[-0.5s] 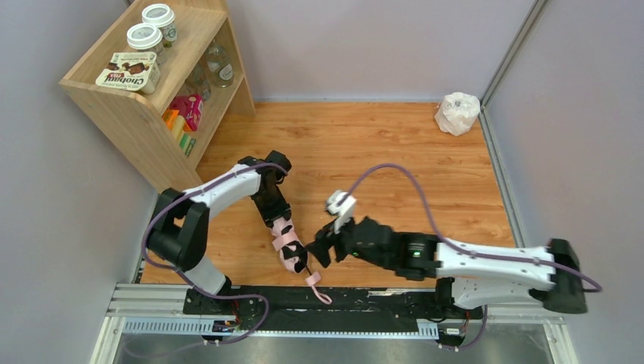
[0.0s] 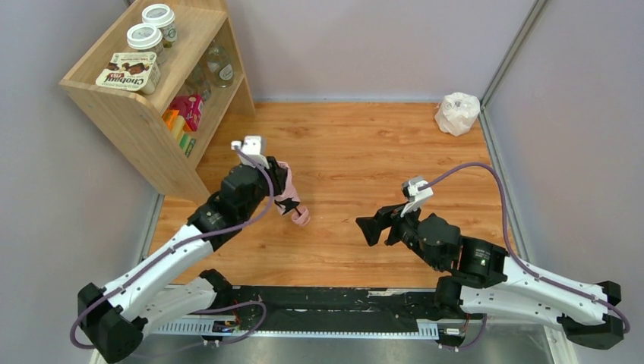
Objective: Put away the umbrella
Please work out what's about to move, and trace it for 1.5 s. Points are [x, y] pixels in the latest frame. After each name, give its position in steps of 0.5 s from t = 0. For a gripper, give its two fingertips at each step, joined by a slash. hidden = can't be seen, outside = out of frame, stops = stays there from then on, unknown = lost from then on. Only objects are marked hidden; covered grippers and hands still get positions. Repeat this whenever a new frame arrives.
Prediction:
robot's left gripper: [277, 169]/[287, 169] [298, 183]/[307, 184] [275, 178]/[295, 177] [255, 185]/[271, 190]
robot's right gripper: [357, 221]/[381, 210] [357, 221]/[383, 210] [359, 228]/[388, 217] [375, 211]/[408, 202]

